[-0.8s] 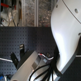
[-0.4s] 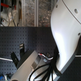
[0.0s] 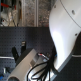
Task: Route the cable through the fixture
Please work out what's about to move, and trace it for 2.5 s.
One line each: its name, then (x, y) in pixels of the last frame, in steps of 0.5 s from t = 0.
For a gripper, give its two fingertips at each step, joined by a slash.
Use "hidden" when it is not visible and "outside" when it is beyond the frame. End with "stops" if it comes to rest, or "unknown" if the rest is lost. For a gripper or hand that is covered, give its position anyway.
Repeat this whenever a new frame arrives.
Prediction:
robot's right gripper: (28, 63)/(29, 62) (26, 58)/(26, 58) (24, 55)/(24, 54) (24, 53)/(24, 53) (23, 52)/(24, 52) (23, 51)/(23, 51)

